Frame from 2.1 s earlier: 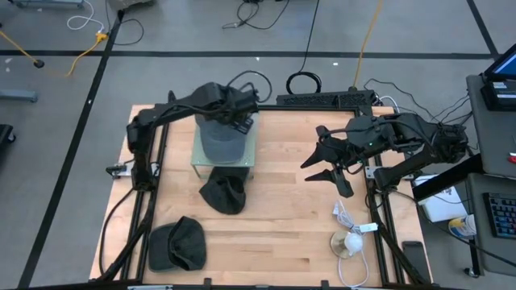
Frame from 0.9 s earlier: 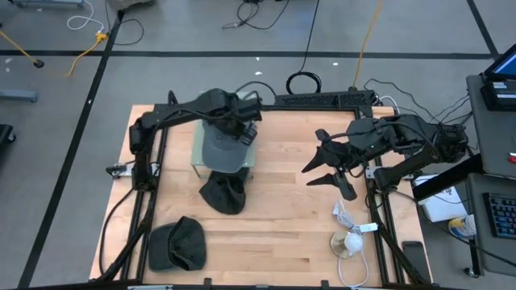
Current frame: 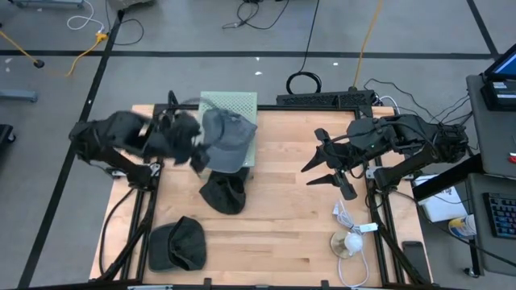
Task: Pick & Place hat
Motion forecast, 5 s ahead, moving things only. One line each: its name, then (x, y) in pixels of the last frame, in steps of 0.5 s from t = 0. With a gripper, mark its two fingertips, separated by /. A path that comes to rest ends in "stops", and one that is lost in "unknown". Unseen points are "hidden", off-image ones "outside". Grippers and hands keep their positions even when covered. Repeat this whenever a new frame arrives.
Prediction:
charcoal baseball cap: (177, 245) (177, 245) (177, 245) (177, 245) (177, 245) (178, 245) (178, 245) (198, 234) (218, 214) (215, 175) (213, 153)
robot's left gripper: (201, 133)/(211, 144) (190, 183)/(198, 196) (166, 207)/(170, 221) (160, 213)/(164, 226) (162, 216)/(166, 228) (164, 222)/(166, 234) (164, 229)/(164, 230) (178, 224)/(178, 225) (194, 208)/(194, 208) (196, 174)/(196, 175) (188, 151)/(188, 152)
robot's right gripper: (306, 184)/(302, 173) (293, 186)/(289, 175) (283, 190)/(280, 179) (283, 188)/(280, 177) (284, 192)/(279, 174) (284, 193)/(279, 174) (283, 190)/(279, 176) (279, 185)/(276, 174) (278, 183)/(277, 176) (277, 180)/(275, 173) (281, 171)/(277, 161)

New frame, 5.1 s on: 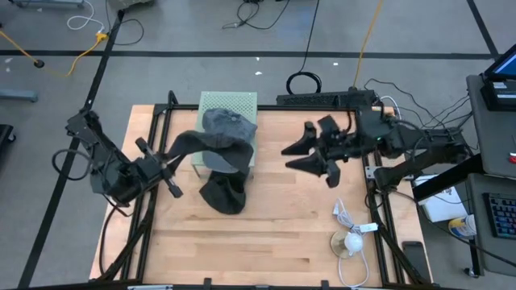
charcoal baseball cap: (213, 149) (223, 131) (231, 105) (232, 89) (244, 80) (260, 77) (260, 71) (270, 83) (264, 106) (260, 117) (260, 117)
robot's left gripper: (188, 149)/(189, 150) (199, 132)/(199, 133) (205, 110)/(205, 110) (209, 96)/(209, 97) (218, 91)/(219, 91) (233, 86)/(234, 86) (233, 85)/(234, 86) (216, 85)/(224, 93) (217, 98)/(224, 112) (230, 99)/(237, 114) (249, 100)/(254, 117)
robot's right gripper: (285, 164)/(281, 154) (300, 141)/(296, 128) (297, 117)/(297, 104) (289, 102)/(291, 91) (275, 111)/(276, 99) (274, 96)/(279, 84) (278, 87)/(279, 87) (295, 89)/(295, 89) (296, 103)/(296, 103) (291, 109)/(291, 109) (291, 110)/(291, 110)

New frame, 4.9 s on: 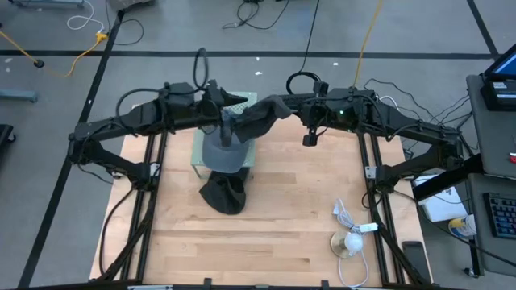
charcoal baseball cap: (260, 117) (260, 117) (258, 116) (249, 109) (239, 91) (232, 76) (225, 72) (229, 79) (229, 90) (227, 96) (227, 102)
robot's left gripper: (247, 99)/(253, 115) (248, 106)/(252, 117) (250, 110)/(251, 111) (250, 95)/(250, 96) (234, 69)/(235, 71) (230, 55)/(231, 56) (224, 54)/(224, 55) (229, 64)/(229, 65) (230, 78)/(230, 79) (227, 88)/(228, 89) (224, 105)/(225, 106)
robot's right gripper: (290, 110)/(290, 110) (291, 111)/(291, 110) (290, 113)/(291, 109) (302, 125)/(306, 112) (312, 127)/(315, 114) (308, 128)/(311, 116) stops

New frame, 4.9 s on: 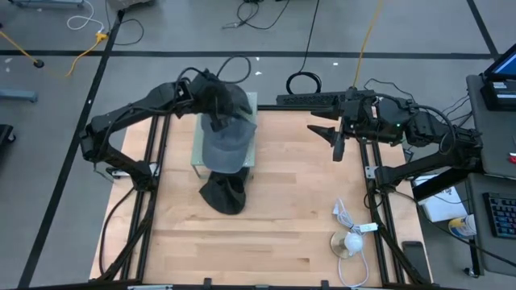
robot's left gripper: (224, 102)/(225, 103) (224, 113)/(225, 114) (227, 125)/(228, 126) (228, 117)/(232, 127) (226, 120)/(230, 133) (224, 138)/(231, 147) (206, 177)/(215, 181) (184, 212)/(196, 214) (191, 225)/(204, 226) (194, 221)/(207, 219) (202, 205)/(214, 202)

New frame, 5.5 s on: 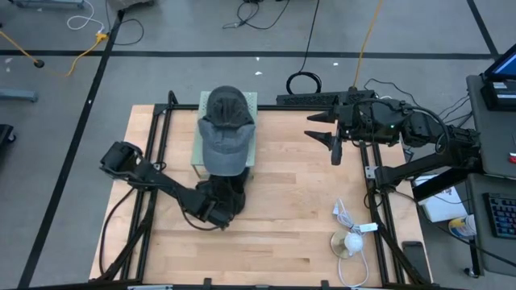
black baseball cap: (225, 189) (226, 198) (227, 208) (228, 217) (233, 219) (240, 218) (247, 217) (254, 215) (256, 217) (257, 219) (264, 217)
robot's left gripper: (206, 203)/(218, 203) (207, 213)/(209, 213) (204, 220)/(204, 222) (202, 223)/(203, 223) (208, 223)/(208, 223) (224, 217)/(224, 217) (234, 213)/(234, 213) (235, 213)/(235, 213) (237, 214)/(237, 215) (232, 223)/(234, 226) (225, 230)/(227, 233)
robot's right gripper: (304, 131)/(307, 119) (304, 131)/(307, 119) (302, 154)/(301, 146) (286, 186)/(288, 185) (292, 191)/(295, 192) (295, 194)/(299, 194) (287, 200)/(292, 201) (282, 213)/(288, 215) (279, 216)/(285, 217) (281, 216)/(281, 216) (289, 212)/(289, 212)

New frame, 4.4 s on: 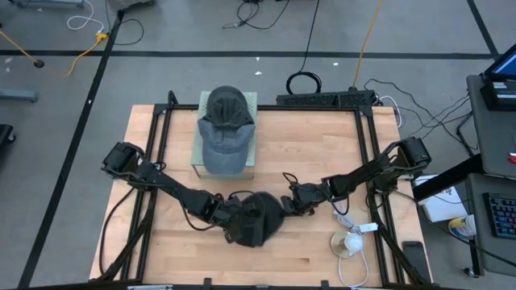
black baseball cap: (256, 218) (262, 219) (269, 211) (273, 195) (285, 160) (296, 125) (300, 123) (289, 130) (277, 138) (264, 147) (249, 150)
robot's left gripper: (235, 219)/(236, 222) (226, 229)/(228, 232) (216, 233)/(218, 237) (216, 219)/(217, 223) (211, 191)/(211, 195) (209, 164)/(209, 168) (202, 137)/(204, 145) (208, 125)/(212, 140) (227, 125)/(230, 142) (230, 130)/(232, 141) (229, 134)/(230, 136)
robot's right gripper: (280, 216)/(281, 216) (287, 213)/(287, 213) (294, 206)/(294, 206) (299, 192)/(299, 192) (302, 170)/(302, 170) (318, 136)/(318, 136) (323, 138)/(323, 138) (313, 145)/(313, 144) (297, 151)/(297, 151) (295, 153)/(295, 153) (294, 156)/(293, 154)

